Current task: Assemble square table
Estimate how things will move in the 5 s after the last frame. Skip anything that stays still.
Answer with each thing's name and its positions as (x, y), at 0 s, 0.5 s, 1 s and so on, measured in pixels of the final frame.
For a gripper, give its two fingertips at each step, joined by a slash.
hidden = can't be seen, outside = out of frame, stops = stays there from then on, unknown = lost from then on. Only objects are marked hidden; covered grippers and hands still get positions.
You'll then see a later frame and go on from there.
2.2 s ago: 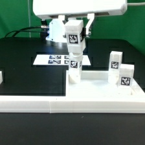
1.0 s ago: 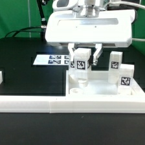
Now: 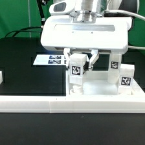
white table leg with tags: (78, 72) (78, 75) (78, 76) (77, 76) (77, 76) (77, 76) (77, 76) (77, 76) (77, 76) (73, 76) (78, 76)
gripper: (73, 68)/(86, 69) (72, 73)/(84, 74) (73, 73)/(85, 74) (67, 73)/(91, 76) (66, 73)/(93, 77) (63, 60)/(91, 61) (62, 62)/(90, 64) (59, 64)/(85, 67) (59, 71)/(84, 75) (67, 71)/(76, 74) (76, 71)/(80, 76)

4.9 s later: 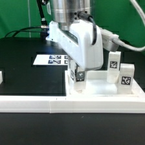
gripper: (73, 71)/(78, 76) (80, 72)/(79, 77) (72, 68)/(85, 78) (70, 70)/(97, 76) (68, 72)/(93, 76) (74, 73)/(85, 76) (72, 74)/(77, 77) (75, 73)/(76, 77) (75, 72)/(87, 79) (60, 72)/(83, 75) (60, 72)/(89, 73)

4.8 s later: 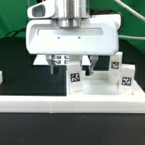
gripper: (58, 74)/(86, 75) (61, 73)/(86, 74) (67, 73)/(78, 74) (68, 72)/(72, 75) (71, 72)/(69, 75) (72, 71)/(77, 77) (69, 72)/(86, 76) (66, 75)/(88, 76) (72, 75)/(81, 77) (79, 76)/(80, 80) (81, 76)/(80, 82)

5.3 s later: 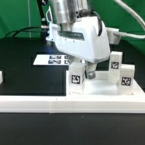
gripper: (77, 71)/(89, 77) (68, 73)/(90, 77) (69, 74)/(87, 74) (73, 73)/(83, 75) (81, 74)/(81, 78) (80, 73)/(82, 78) (72, 74)/(87, 79) (67, 74)/(92, 76) (72, 75)/(82, 77) (78, 74)/(76, 78) (81, 72)/(82, 79)

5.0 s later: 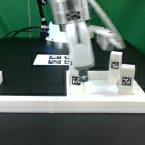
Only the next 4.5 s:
white table leg with tags: (77, 79) (77, 79) (77, 79) (77, 79) (77, 79) (76, 79) (76, 79) (74, 78) (72, 79) (72, 79)
white square tabletop with attached legs: (102, 84) (102, 84) (102, 84) (102, 83) (102, 82) (101, 80) (101, 78) (99, 80) (97, 83) (97, 83)
gripper: (81, 72)/(82, 79) (73, 72)/(90, 79) (63, 77)/(91, 78) (71, 76)/(82, 78) (74, 74)/(77, 79) (77, 74)/(74, 79) (79, 73)/(71, 79) (79, 73)/(69, 79) (86, 61)/(71, 72) (89, 49)/(74, 58)

